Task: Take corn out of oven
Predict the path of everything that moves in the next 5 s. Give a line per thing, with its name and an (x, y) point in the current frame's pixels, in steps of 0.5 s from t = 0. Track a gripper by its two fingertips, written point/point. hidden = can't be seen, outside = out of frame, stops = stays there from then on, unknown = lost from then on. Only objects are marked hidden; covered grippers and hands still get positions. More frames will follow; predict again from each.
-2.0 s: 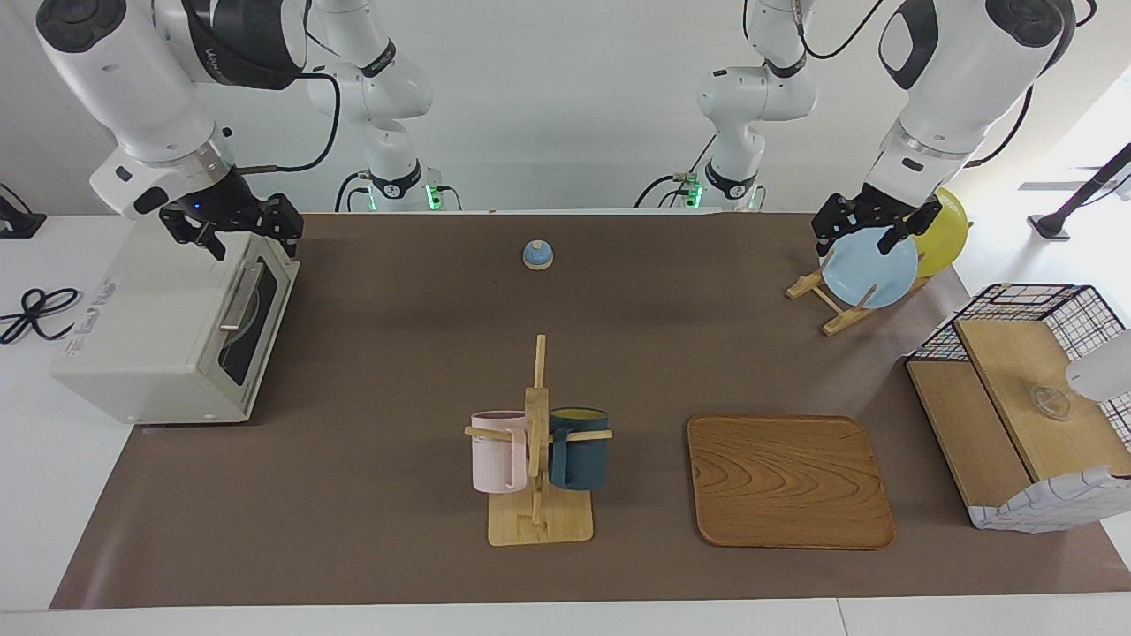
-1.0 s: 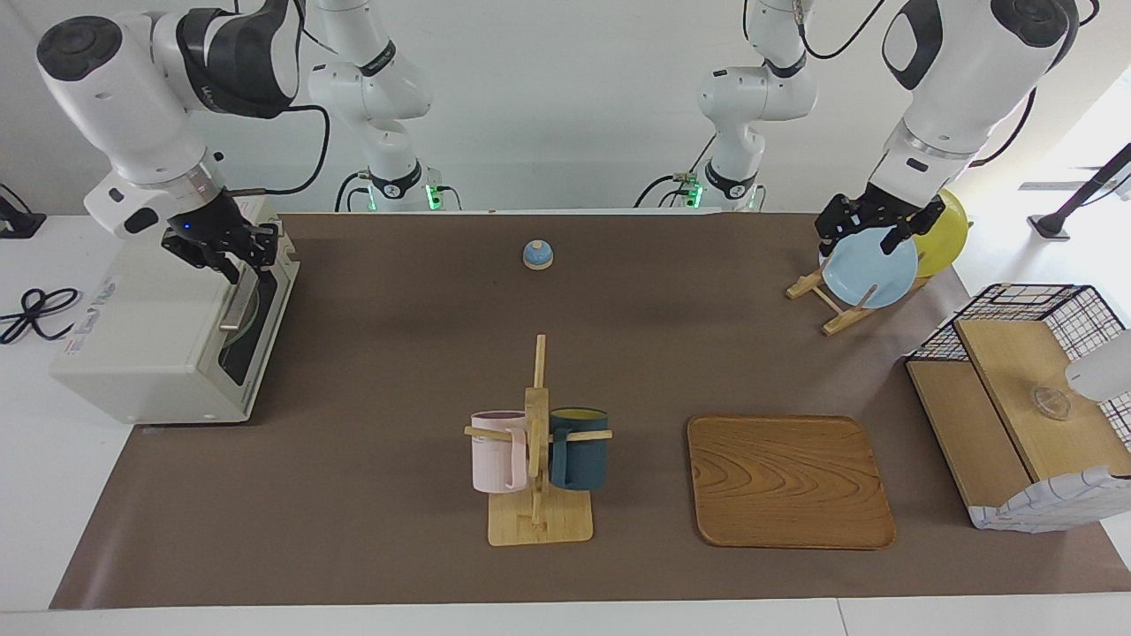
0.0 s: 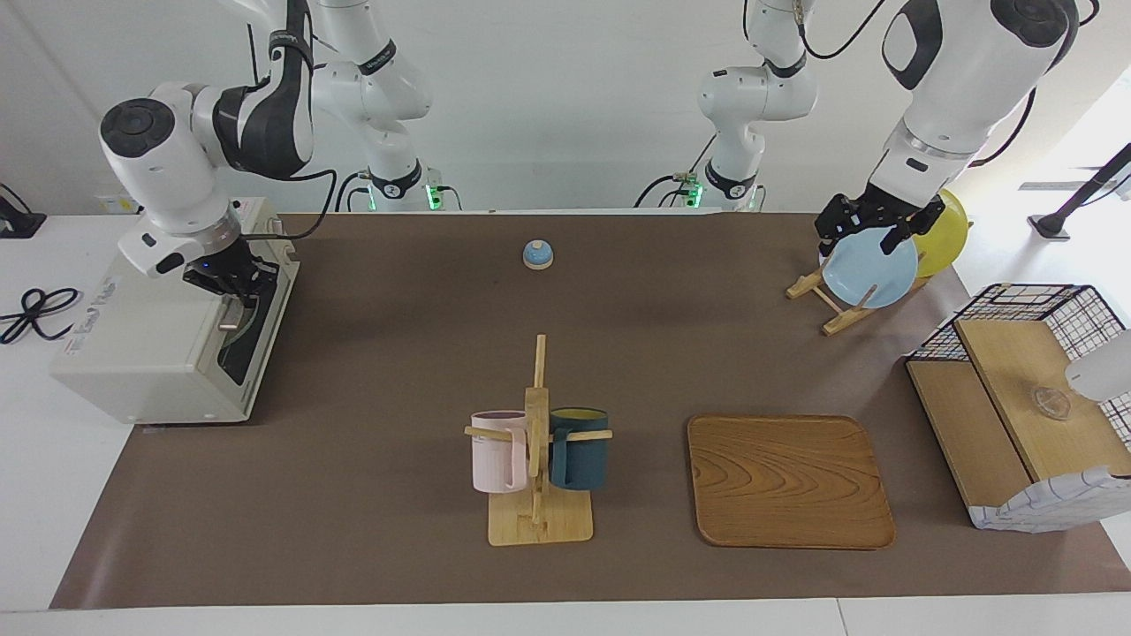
toaster oven door with glass window: (258, 329) (258, 329) (258, 329) (258, 329) (258, 329) (274, 332) (298, 340) (306, 346) stops
yellow corn cob: hidden hidden hidden hidden hidden (233, 311) (247, 308) (260, 311) stops
robot's right gripper: (249, 303)/(250, 303) (234, 285)/(234, 285) (231, 287)/(231, 287) (235, 289)/(236, 289) (238, 293)/(239, 293) (298, 311)/(298, 311) (341, 349)/(342, 349) (356, 366)/(356, 366) (370, 370)/(370, 370) (326, 336)/(341, 338) (305, 327)/(323, 329)

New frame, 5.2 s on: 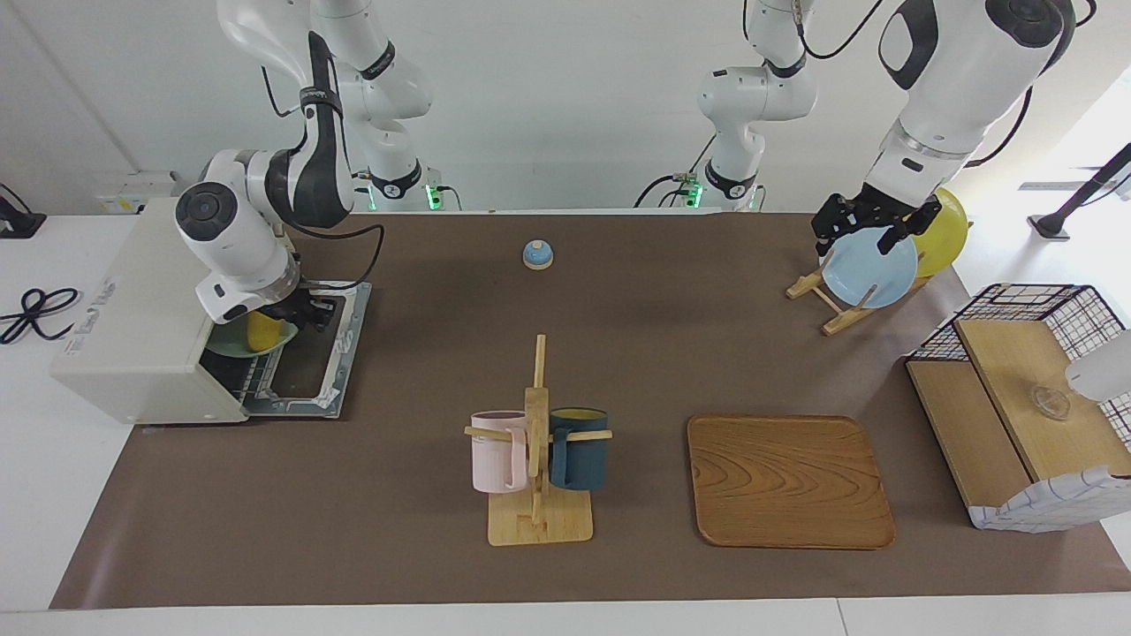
pale green plate: (249, 320) (251, 320) (256, 321) (261, 323) (343, 328) (475, 336) (541, 344) stops
yellow corn cob: (265, 313) (265, 313) (267, 314) (271, 316) (335, 320) (453, 323) (523, 328) stops
robot's left gripper: (825, 252)/(882, 249) (825, 252)/(882, 249) (825, 252)/(882, 249) (825, 252)/(882, 249) (825, 252)/(882, 249) (825, 252)/(882, 249) (826, 252)/(883, 249) (824, 253)/(881, 251) (732, 260)/(788, 265) (573, 269)/(624, 277) (517, 316)/(564, 327)
robot's right gripper: (303, 326)/(321, 328) (301, 320)/(320, 322) (297, 314)/(315, 317) (304, 317)/(307, 317) (378, 321)/(380, 321) (559, 334)/(560, 334) (586, 344)/(592, 345) (555, 347)/(575, 350) (445, 347)/(446, 347) (366, 348)/(366, 348) (359, 356)/(360, 356)

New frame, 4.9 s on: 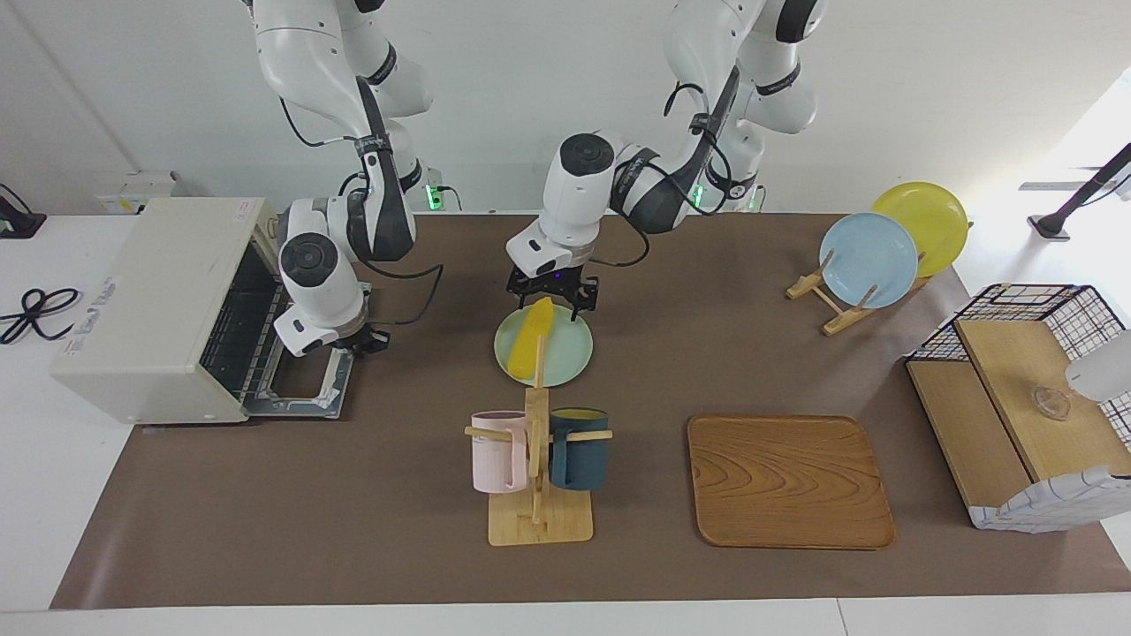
toaster oven door with glass window: (308, 348) (306, 345) (263, 330) stops
yellow corn cob: (528, 334) (527, 337) (527, 337) (527, 342) (624, 371) (751, 423) (801, 464) (801, 481) stops
robot's left gripper: (521, 311)/(569, 321) (503, 330)/(547, 343) (507, 334)/(548, 347) (517, 340)/(542, 348) (597, 352)/(626, 357) (769, 412)/(799, 412) (788, 488)/(817, 487) (779, 486)/(825, 486) (805, 411)/(861, 410) (849, 252)/(909, 249) (847, 220)/(903, 217)
robot's right gripper: (359, 354)/(360, 354) (356, 350)/(356, 350) (257, 295)/(258, 295) (244, 268)/(264, 268) (246, 249)/(303, 247) (255, 258)/(317, 254) (238, 255)/(301, 253) (243, 256)/(307, 253) stops

